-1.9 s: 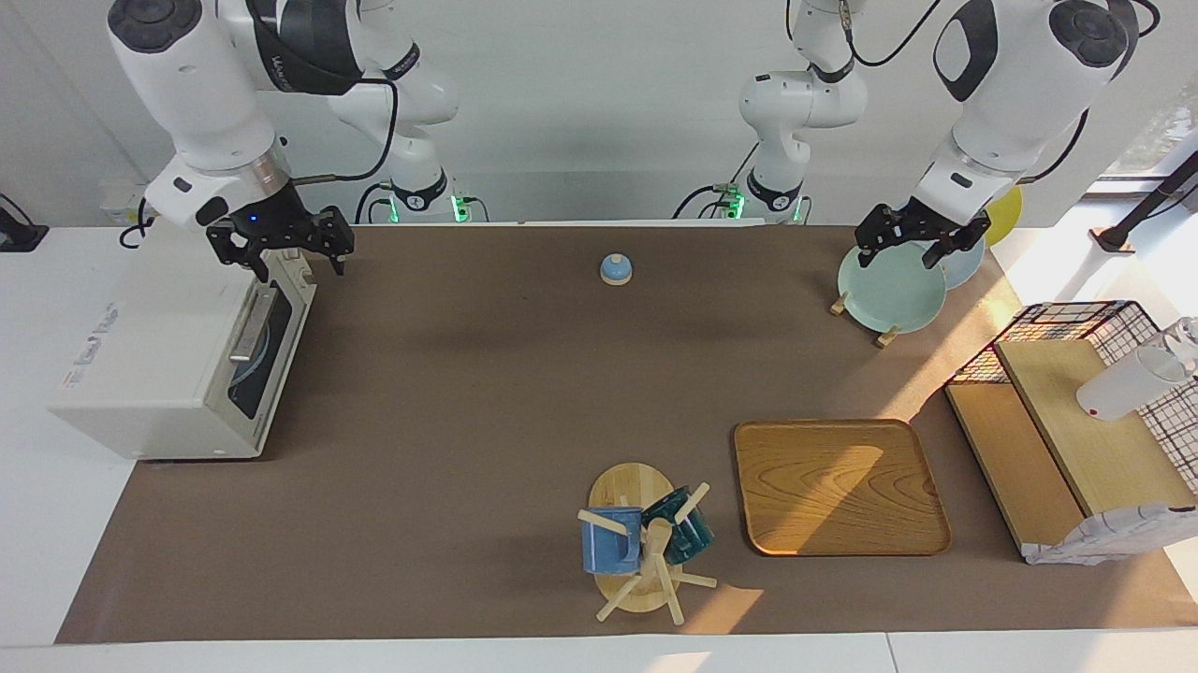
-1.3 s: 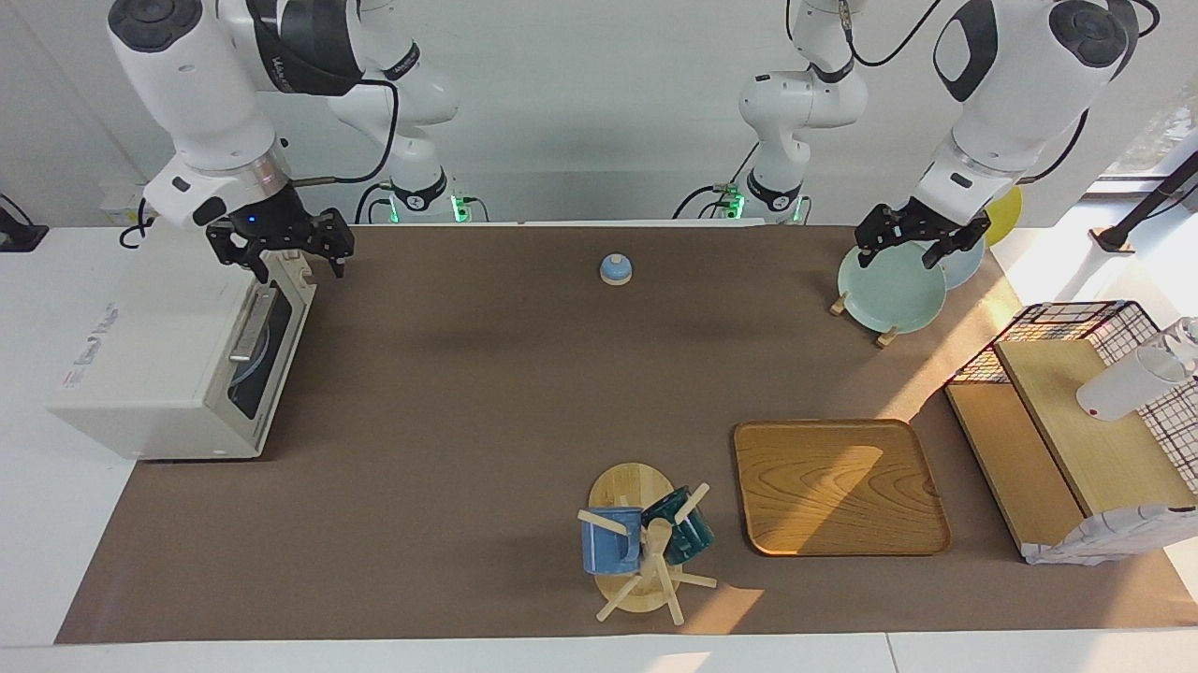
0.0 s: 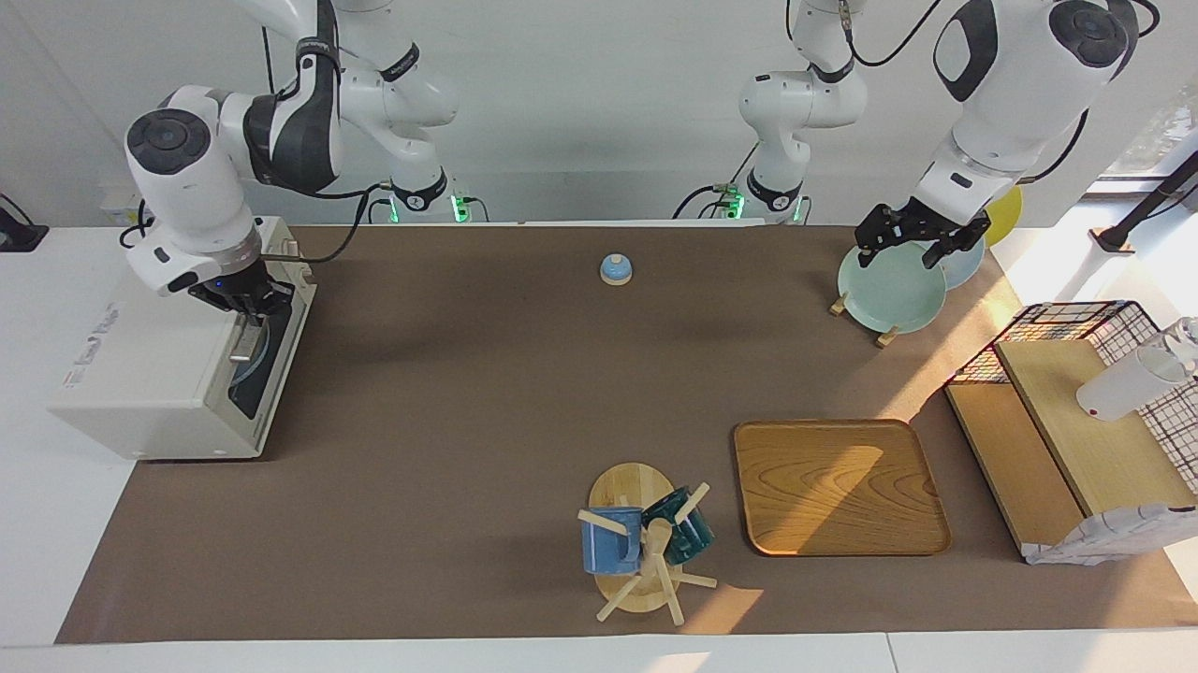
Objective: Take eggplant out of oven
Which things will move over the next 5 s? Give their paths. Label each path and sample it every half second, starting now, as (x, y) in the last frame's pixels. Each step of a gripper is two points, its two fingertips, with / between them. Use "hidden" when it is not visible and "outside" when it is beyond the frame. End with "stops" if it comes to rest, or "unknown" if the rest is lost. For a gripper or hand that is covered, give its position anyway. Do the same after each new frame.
toaster oven door: (262, 350) (264, 350) (303, 364) (322, 373) stops
light blue plate: (266, 350) (266, 350) (266, 350) (266, 350) (266, 350) (269, 350) (268, 350) (268, 350) (340, 348) (430, 335) (553, 348)
dark purple eggplant: hidden hidden (240, 359) (243, 360) (248, 360) (252, 359) (253, 359) (253, 359) (326, 358) (417, 345) (540, 356)
robot's right gripper: (257, 321)/(257, 321) (258, 328)/(259, 328) (352, 374)/(353, 374) (370, 390)/(371, 390) (397, 393)/(397, 393) (323, 342)/(361, 347) (300, 351)/(338, 354) (318, 354)/(339, 355) (380, 343)/(382, 342) (542, 315)/(543, 314) (660, 342)/(662, 342)

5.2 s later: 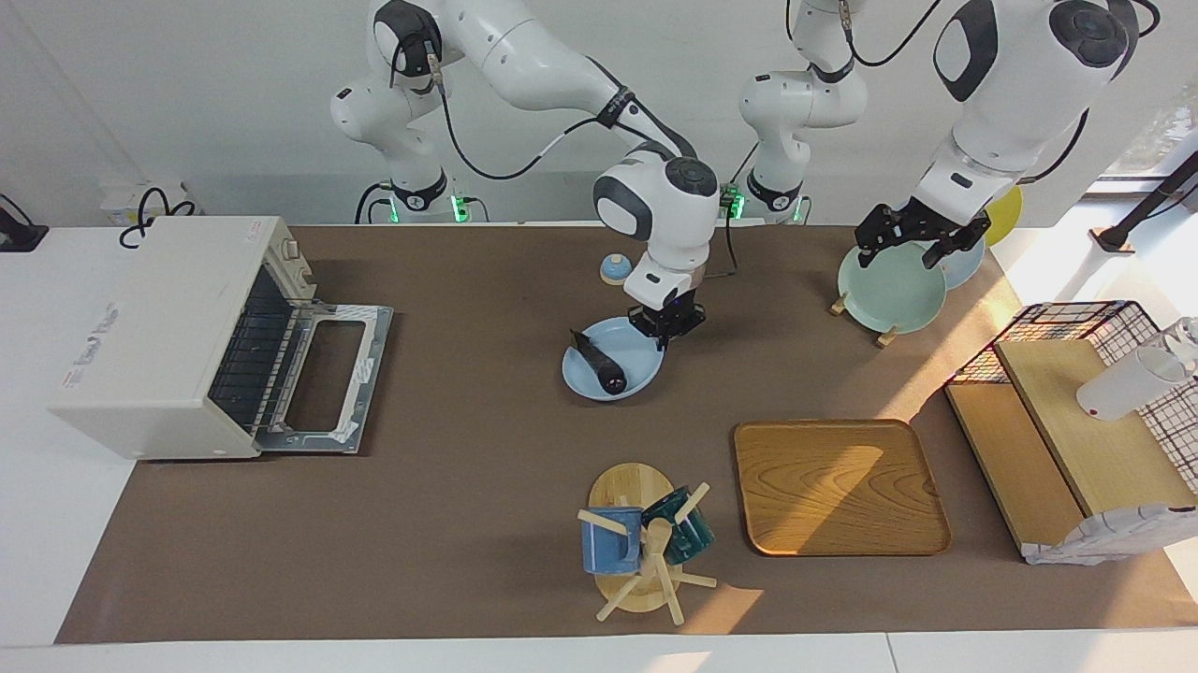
toaster oven door: (326, 378) (326, 378) (326, 378) (326, 378) (326, 378) (326, 377) (306, 365) (269, 350) stops
dark purple eggplant: (601, 365) (608, 373) (608, 370) (608, 370) (608, 370) (608, 370) (611, 371) (637, 380) (727, 407) (824, 450) (847, 478)
robot's left gripper: (867, 263)/(927, 262) (885, 268)/(944, 266) (875, 274)/(936, 273) (748, 311)/(806, 318) (620, 352)/(671, 363) (590, 365)/(638, 376) (601, 376)/(632, 382) (612, 381)/(630, 384) (747, 411)/(767, 412) (829, 456)/(849, 454) (838, 480)/(858, 479)
robot's right gripper: (662, 355)/(663, 354) (656, 368)/(676, 365) (530, 351)/(531, 351) (433, 358)/(434, 358) (403, 365)/(403, 365) (384, 367)/(384, 367) (345, 338)/(345, 338) (271, 313)/(271, 313) (276, 281)/(286, 281) (269, 274)/(330, 272) (261, 283)/(328, 281)

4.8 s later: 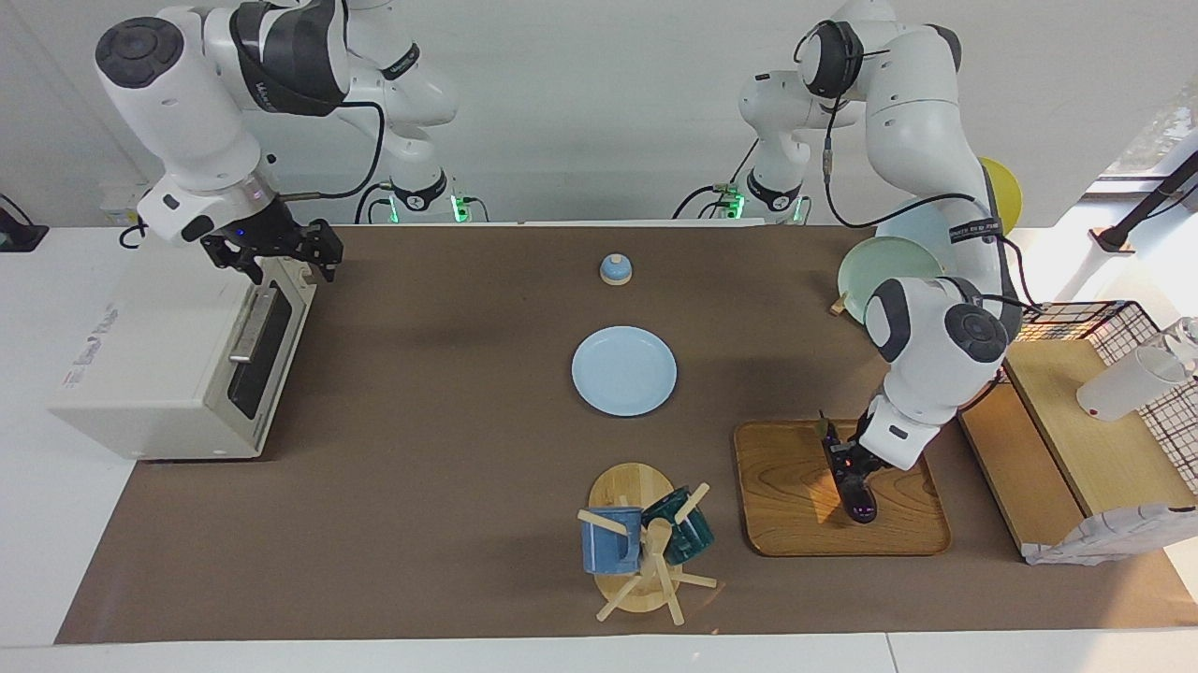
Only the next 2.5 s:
robot's left gripper: (842, 478)/(860, 476) (841, 480)/(868, 478) (866, 444)/(923, 441) (898, 327)/(959, 324) (872, 283)/(929, 281) (878, 275)/(937, 272)

